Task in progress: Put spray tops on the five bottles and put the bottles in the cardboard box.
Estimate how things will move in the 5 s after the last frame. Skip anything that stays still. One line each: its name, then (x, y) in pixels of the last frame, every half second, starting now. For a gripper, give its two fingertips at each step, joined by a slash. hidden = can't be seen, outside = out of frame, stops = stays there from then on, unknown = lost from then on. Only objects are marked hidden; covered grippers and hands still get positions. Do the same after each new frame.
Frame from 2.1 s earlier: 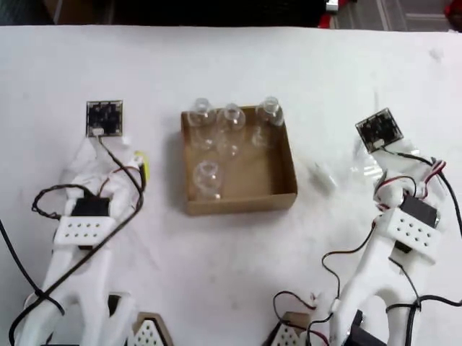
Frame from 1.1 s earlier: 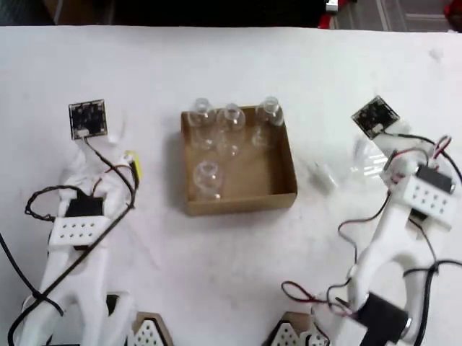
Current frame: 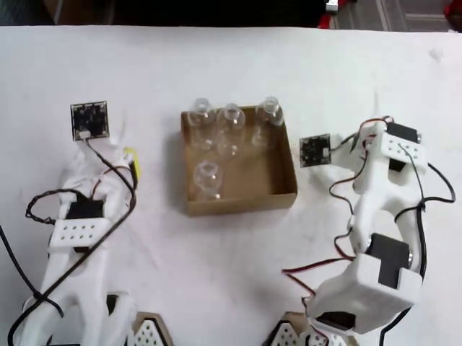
clear plastic bottle: hidden hidden hidden hidden hidden hidden (396, 146) hidden (284, 154) (279, 150) (274, 153)
right gripper: (368, 176)/(365, 140) (372, 175)/(366, 141) (375, 174)/(367, 142) (378, 173)/(369, 144) (378, 172)/(371, 147) (376, 168)/(372, 142) (371, 158)/(374, 131) (297, 155)/(316, 135) (267, 129)/(296, 123) (263, 118)/(286, 114) (261, 121)/(280, 119)

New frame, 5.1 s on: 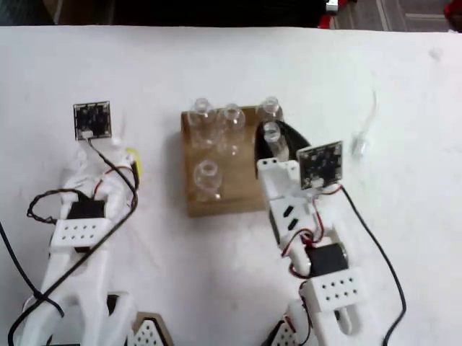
clear plastic bottle: (273, 154) (269, 161) (266, 168) (263, 175) (265, 175) stops
left gripper: (91, 154)/(131, 149) (91, 154)/(131, 149) (91, 154)/(131, 149) (91, 154)/(131, 149) (91, 154)/(131, 149) (91, 154)/(131, 149) (70, 158)/(108, 149) (43, 163)/(80, 149) (49, 184)/(74, 158) (61, 180)/(82, 149) (60, 181)/(77, 143)
right gripper: (261, 123)/(279, 120) (257, 133)/(274, 130) (253, 143)/(269, 140) (253, 150)/(272, 147) (270, 149)/(302, 145) (287, 147)/(332, 143) (305, 149)/(352, 151) (323, 152)/(368, 161) (319, 153)/(361, 159) (301, 159)/(343, 156) (297, 161)/(339, 156)

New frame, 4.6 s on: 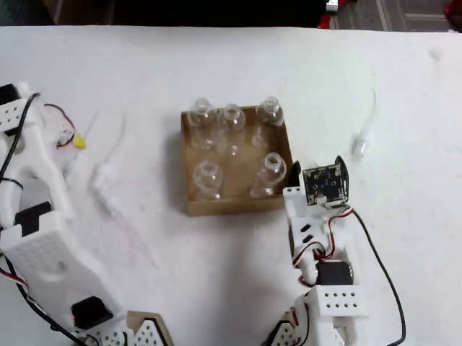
white spray top with tube: (76, 160) (76, 160) (75, 160) (74, 160) (69, 161) (70, 161) (84, 159) (94, 150) (96, 149) (94, 150) (93, 151)
left gripper: (64, 177)/(84, 146) (59, 182)/(75, 143) (69, 187)/(84, 147) (65, 185)/(81, 146) (58, 187)/(73, 152) (42, 180)/(58, 142) (71, 177)/(90, 141) (83, 167)/(110, 137) (87, 166)/(121, 136) (82, 181)/(90, 143) (84, 185)/(87, 157)
right gripper: (297, 161)/(339, 156) (297, 161)/(339, 156) (286, 166)/(326, 152) (286, 166)/(326, 152) (286, 166)/(326, 152) (286, 166)/(326, 152) (286, 166)/(326, 152) (286, 166)/(326, 152) (286, 166)/(326, 152) (282, 169)/(325, 151) (278, 170)/(321, 150)

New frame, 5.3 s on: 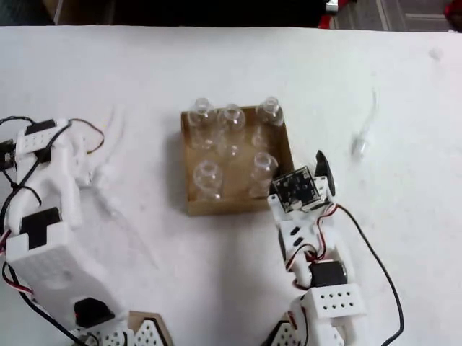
white spray top with tube: (92, 151) hidden hidden hidden hidden hidden (188, 24) (199, 30) (215, 36) (223, 40) (224, 43)
left gripper: (84, 186)/(84, 164) (74, 189)/(71, 173) (45, 172)/(51, 150) (62, 104)/(73, 86) (148, 26)/(163, 24) (173, 12)/(191, 17) (178, 14)/(200, 24) (190, 22)/(211, 34) (206, 30)/(226, 42) (214, 34)/(234, 46) (214, 37)/(234, 50)
right gripper: (276, 171)/(319, 150) (276, 171)/(319, 150) (276, 171)/(319, 150) (286, 168)/(328, 152) (314, 157)/(356, 155) (323, 154)/(365, 155) stops

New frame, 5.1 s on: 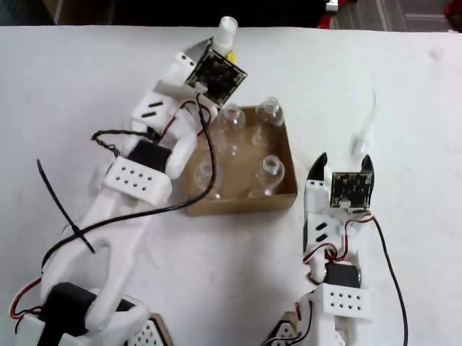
white spray top with tube: (224, 43) (218, 58) (213, 71) (208, 82) (206, 89) (198, 89) (202, 109) stops
left gripper: (214, 37)/(234, 50) (210, 52)/(227, 65) (205, 65)/(223, 76) (200, 80)/(220, 87) (198, 86)/(218, 95) (189, 86)/(209, 92) (189, 88)/(217, 99) (188, 81)/(214, 91) (180, 79)/(207, 89) (37, 133)/(75, 126) (38, 167)/(76, 157)
right gripper: (326, 152)/(367, 155) (326, 152)/(367, 155) (326, 152)/(367, 155) (326, 152)/(367, 155) (326, 152)/(367, 155) (326, 152)/(367, 155) (326, 152)/(367, 155) (326, 152)/(367, 155) (326, 152)/(367, 155) (315, 155)/(357, 154) (313, 156)/(355, 153)

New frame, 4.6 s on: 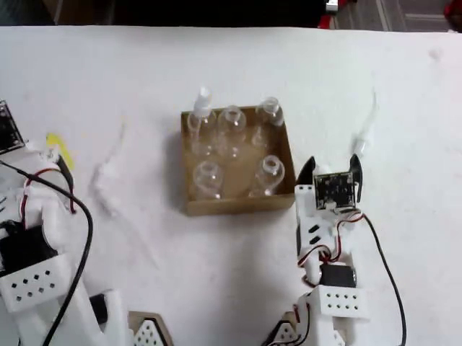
left gripper: (9, 144)/(48, 133) (45, 173)/(82, 163) (56, 200)/(88, 198) (60, 176)/(93, 172) (74, 142)/(107, 138) (94, 131)/(127, 127) (103, 137)/(135, 134) (108, 145)/(140, 143) (102, 158)/(132, 157) (89, 175)/(117, 172) (82, 185)/(109, 173)

